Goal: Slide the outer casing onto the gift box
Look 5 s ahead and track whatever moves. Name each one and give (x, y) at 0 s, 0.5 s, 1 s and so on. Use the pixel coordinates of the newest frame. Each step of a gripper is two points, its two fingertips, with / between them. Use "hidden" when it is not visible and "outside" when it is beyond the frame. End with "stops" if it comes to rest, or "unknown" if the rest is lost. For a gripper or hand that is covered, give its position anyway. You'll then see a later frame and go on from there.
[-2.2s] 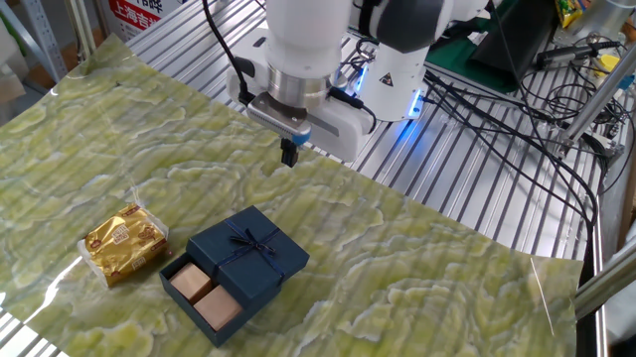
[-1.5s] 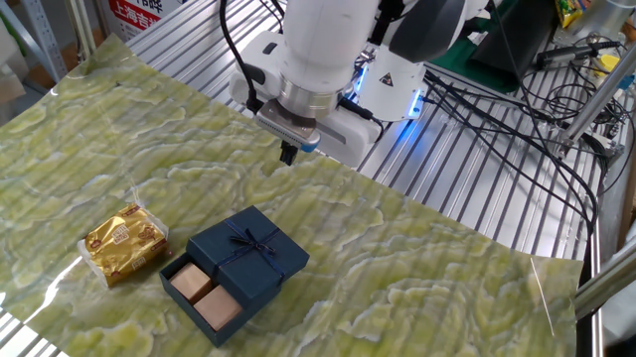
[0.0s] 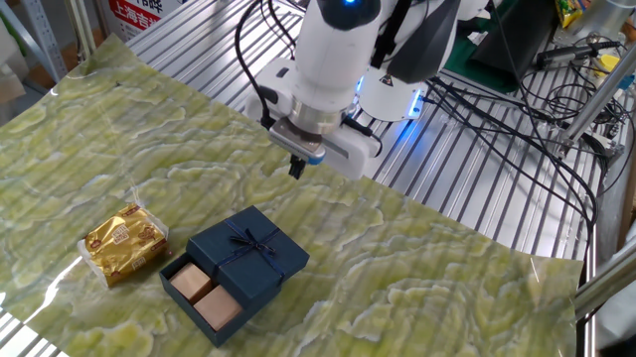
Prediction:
gripper: (295, 175)/(295, 175) (297, 177)/(297, 177) (301, 179)/(301, 179) (299, 181)/(299, 181) (298, 194)/(298, 194) (297, 199)/(297, 199) (296, 203)/(296, 203) (294, 207)/(294, 207) (294, 208)/(294, 208) (292, 215)/(292, 215) (293, 219)/(293, 219)

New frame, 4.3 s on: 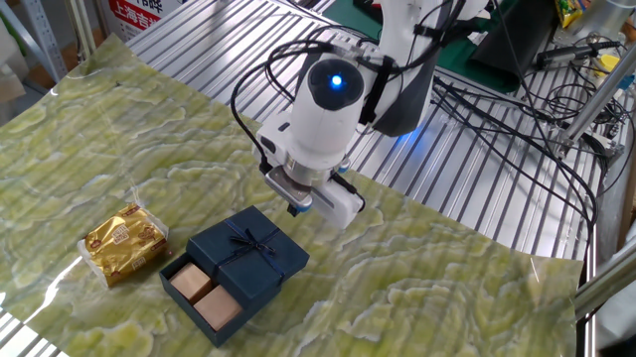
gripper: (293, 213)/(293, 213) (292, 218)/(292, 218) (293, 219)/(293, 219) (291, 231)/(291, 231) (289, 240)/(289, 240) (290, 235)/(290, 235) (289, 240)/(289, 240) (288, 242)/(288, 242) (285, 244)/(285, 244) (283, 243)/(283, 243) (293, 221)/(293, 221)

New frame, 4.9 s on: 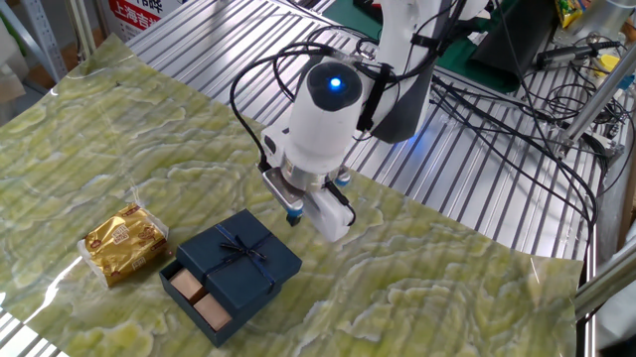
dark blue gift box lid with ribbon: (240, 259) (240, 259) (239, 260) (238, 260) (237, 261) (233, 265) (230, 268) stops
gripper: (292, 223)/(292, 223) (290, 231)/(290, 231) (287, 242)/(287, 242) (286, 244)/(286, 244) (286, 242)/(286, 242) (282, 243)/(282, 243) (272, 247)/(272, 247) (272, 242)/(272, 242) (273, 233)/(273, 233) (271, 233)/(271, 233) (269, 243)/(269, 243)

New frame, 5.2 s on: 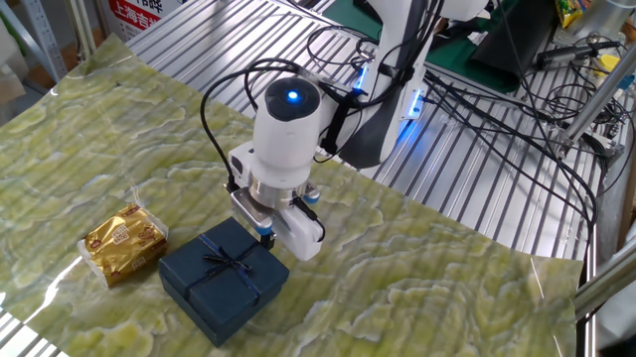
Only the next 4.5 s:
gripper: (266, 247)/(266, 247) (265, 248)/(265, 248) (262, 254)/(262, 254) (262, 254)/(262, 254) (278, 244)/(278, 244) (282, 241)/(282, 241) (269, 256)/(269, 256) (244, 270)/(244, 270) (234, 251)/(234, 251) (251, 221)/(251, 221)

